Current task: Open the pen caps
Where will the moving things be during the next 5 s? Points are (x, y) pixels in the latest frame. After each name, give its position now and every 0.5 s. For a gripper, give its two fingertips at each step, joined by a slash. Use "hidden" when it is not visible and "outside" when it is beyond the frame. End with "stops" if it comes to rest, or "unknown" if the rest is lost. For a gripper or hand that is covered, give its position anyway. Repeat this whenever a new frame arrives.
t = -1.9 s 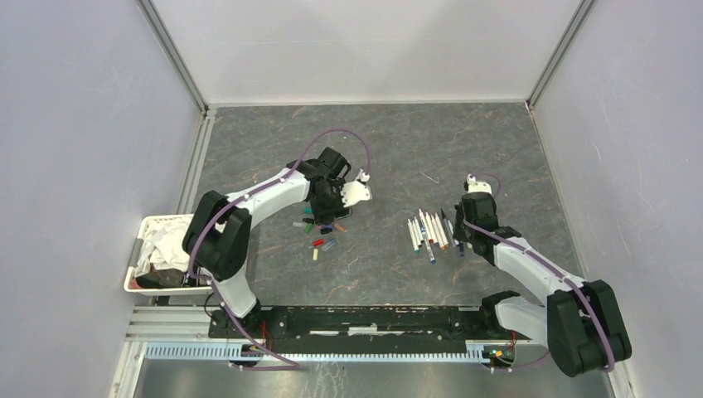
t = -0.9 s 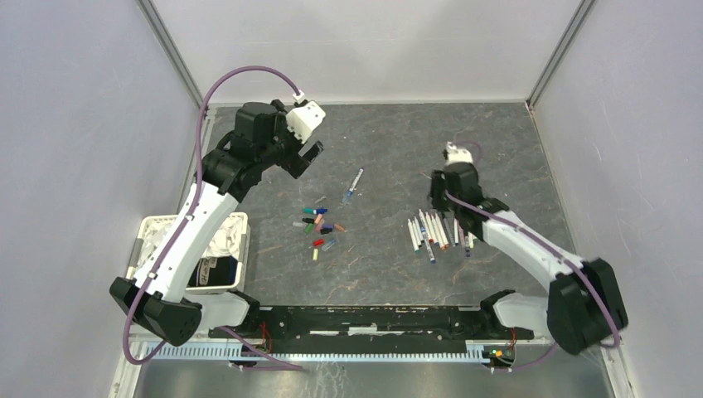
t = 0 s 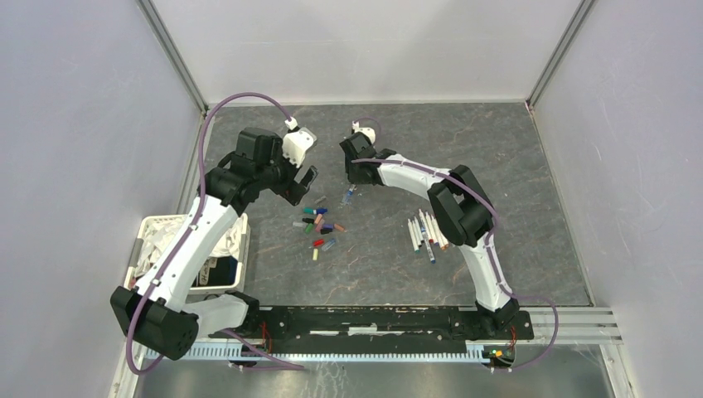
white pen with blue ends: (355, 184) (358, 183) (366, 181) (348, 159) (344, 160) (343, 164) (333, 193) (337, 229) hidden hidden (335, 236)
translucent blue pen cap: (347, 198) (357, 199) (365, 198) (343, 183) (336, 184) (330, 187) (313, 204) hidden hidden hidden hidden
robot's left gripper: (283, 167)/(308, 188) (284, 168)/(308, 189) (296, 174)/(319, 194) (319, 185)/(336, 203) (330, 188)/(338, 196) (333, 188)/(333, 189) (311, 209)/(311, 209) (308, 232)/(308, 232) (307, 232)/(307, 232) (311, 225)/(308, 243) (313, 235)/(313, 236)
robot's right gripper: (353, 178)/(365, 177) (360, 176)/(362, 176) (368, 171)/(368, 171) (347, 152)/(347, 152) (341, 154)/(341, 154) (347, 153)/(347, 153) (361, 166)/(376, 166) (340, 216)/(348, 212) (323, 242)/(328, 240) stops

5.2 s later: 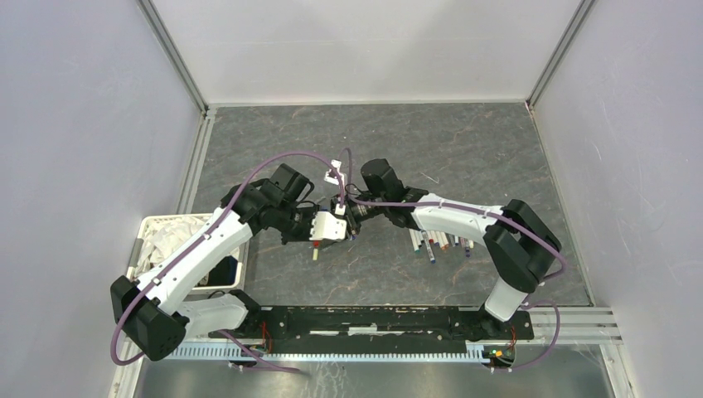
white pen with blue ends: (335, 236) (333, 240) (333, 242) (335, 244) (349, 253) (377, 272) (352, 253) (343, 246) (364, 264) (388, 273) (418, 228)
robot's left gripper: (312, 236)/(312, 238) (310, 239)/(309, 241) (309, 235)/(307, 245) (309, 241)/(308, 244) (310, 226)/(310, 229) (305, 221)/(300, 239) (324, 233)/(315, 261) (321, 241)/(321, 244) (323, 226)/(323, 228) (285, 229)/(285, 232) (322, 227)/(322, 229)
robot's right gripper: (319, 246)/(322, 243) (313, 248)/(314, 247) (315, 251)/(316, 251) (316, 251)/(316, 250) (341, 251)/(341, 250) (369, 282)/(370, 281) (328, 255)/(329, 254) (324, 252)/(324, 251) (338, 242)/(338, 241) (372, 284)/(372, 284) (407, 226)/(408, 226)

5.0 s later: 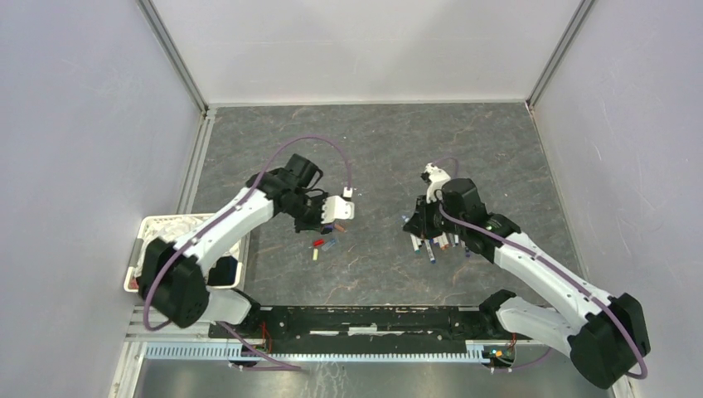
white pen with blue ends: (418, 228) (447, 230) (452, 230) stops
robot's left gripper: (321, 227)/(321, 229) (335, 220)/(335, 222) (334, 206)/(336, 220) (329, 170)/(339, 197) (317, 168)/(330, 195) (277, 154)/(303, 170) (279, 186)/(305, 196) (278, 192)/(304, 202) (264, 185)/(291, 191) (251, 189)/(280, 189) (250, 188)/(278, 188)
robot's right gripper: (406, 227)/(408, 226) (442, 225)/(444, 225) (446, 219)/(448, 219) (448, 219)/(453, 220) (444, 222)/(455, 222) (457, 198)/(488, 206) (499, 220)/(528, 234) (510, 213)/(539, 229) (506, 201)/(536, 219) (484, 188)/(518, 195) (481, 191)/(514, 195)

